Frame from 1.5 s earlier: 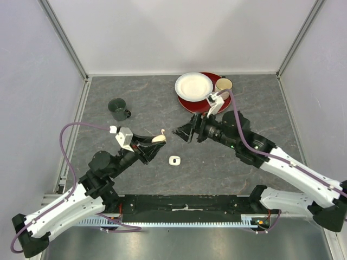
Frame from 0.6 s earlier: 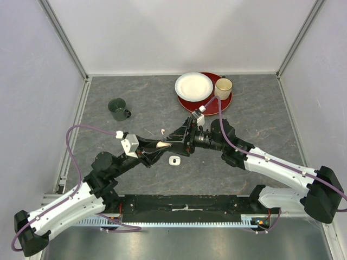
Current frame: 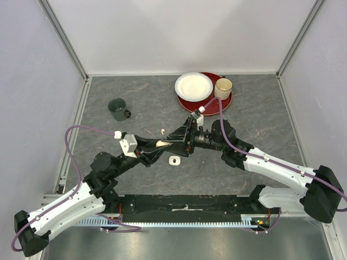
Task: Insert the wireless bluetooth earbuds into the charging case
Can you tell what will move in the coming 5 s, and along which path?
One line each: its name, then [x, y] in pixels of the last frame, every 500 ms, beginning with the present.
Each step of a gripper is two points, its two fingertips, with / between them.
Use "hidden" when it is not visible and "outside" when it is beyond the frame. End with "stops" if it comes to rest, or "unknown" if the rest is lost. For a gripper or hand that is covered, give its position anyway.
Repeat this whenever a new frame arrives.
robot's left gripper: [167, 141]/[170, 145] [167, 141]/[169, 145] [167, 140]/[169, 144] [166, 139]/[170, 145] [159, 134]/[168, 148] [165, 139]/[171, 148] [166, 140]/[170, 146] [168, 141]/[171, 146] [169, 140]/[172, 144] stops

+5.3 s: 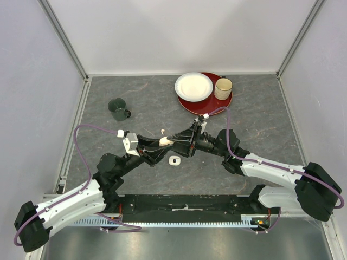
beige charging case: [166, 141] [166, 141] [166, 142] [166, 142] [166, 142] [166, 143] [164, 146] [168, 147] [168, 147] [168, 149] [164, 150]
robot's left gripper: [171, 141]/[173, 145] [172, 141]/[174, 145] [171, 140]/[174, 146] [171, 140]/[174, 146] [172, 141]/[173, 144] [171, 141]/[173, 145] [169, 146]/[171, 149] [172, 147]/[174, 150] [172, 147]/[173, 151] [174, 152]/[175, 155] [170, 152]/[171, 156]
robot's right gripper: [168, 139]/[167, 146] [168, 139]/[167, 146] [168, 139]/[167, 146] [168, 139]/[167, 146] [168, 139]/[167, 146] [167, 134]/[170, 144] [176, 135]/[187, 131] [174, 148]/[186, 139] [173, 147]/[186, 139] [172, 142]/[186, 136] [170, 138]/[183, 132]

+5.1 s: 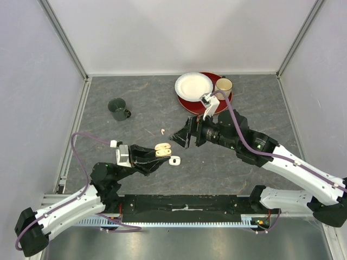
beige charging case: [163, 150] [158, 152] [155, 153] [154, 153] [154, 153] [154, 153] [154, 153] [153, 152] [154, 152] stops
robot's left gripper: [169, 152]/[170, 156] [164, 153]/[166, 158] [161, 155]/[163, 159] [159, 154]/[161, 158] [160, 155]/[161, 159] [160, 154]/[161, 158] [160, 155]/[161, 159] [159, 154]/[160, 158] stops
robot's right gripper: [170, 136]/[184, 130] [188, 121]/[201, 118] [193, 133]/[202, 129] [192, 127]/[200, 123] [193, 127]/[201, 123] [194, 126]/[199, 123] [195, 126]/[197, 125] [198, 142]/[201, 142] [197, 147]/[203, 148] stops

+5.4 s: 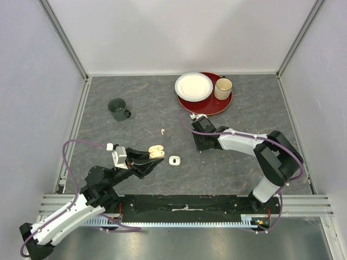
beige earbud: hidden hidden hidden hidden hidden hidden hidden hidden [169, 142] [162, 150] [161, 151]
robot's right gripper: [197, 148]/[201, 147] [197, 148]/[201, 147] [197, 149]/[202, 148] [197, 149]/[202, 148] [198, 148]/[202, 148] [199, 147]/[202, 147] [197, 126]/[199, 126] [176, 138]/[179, 136] [167, 143]/[170, 141] [161, 148]/[164, 146] [162, 149]/[165, 146]

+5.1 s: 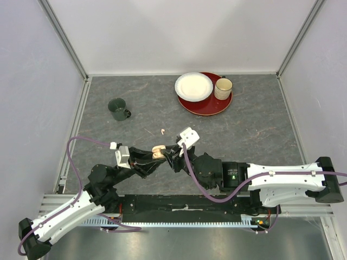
beige charging case: [159, 152] [159, 152] [158, 151] [158, 151] [157, 151] [156, 151] [154, 151] [150, 151] stops
beige earbud: [161, 151] [160, 152] [160, 152] [160, 153] [159, 153] [158, 153] [157, 153] [153, 153] stops
robot's left gripper: [165, 154]/[166, 157] [164, 154]/[166, 157] [163, 152]/[165, 156] [163, 152]/[164, 156] [163, 152]/[165, 156] [161, 151]/[163, 155] [160, 152]/[161, 155] [156, 152]/[158, 156] [153, 151]/[155, 155] stops
robot's right gripper: [162, 149]/[165, 147] [162, 149]/[165, 147] [162, 150]/[165, 148] [161, 152]/[164, 150] [157, 155]/[166, 148] [164, 135]/[183, 127] [183, 118]/[201, 119] [180, 125]/[198, 128] [168, 131]/[183, 134] [158, 130]/[171, 132] [158, 128]/[169, 129]

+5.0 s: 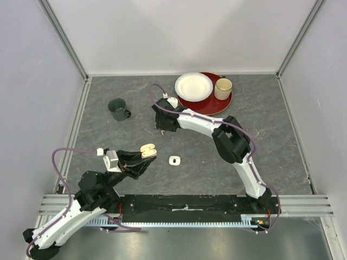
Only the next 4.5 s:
beige earbud: [163, 132] [163, 132] [163, 132] hidden hidden hidden hidden [200, 159] stops
robot's right gripper: [158, 128]/[169, 129] [159, 128]/[167, 129] [162, 129]/[167, 130] [173, 134]/[176, 134] [198, 149]/[201, 148] [199, 155]/[202, 155] [195, 155]/[203, 155] [198, 154]/[203, 155] stops

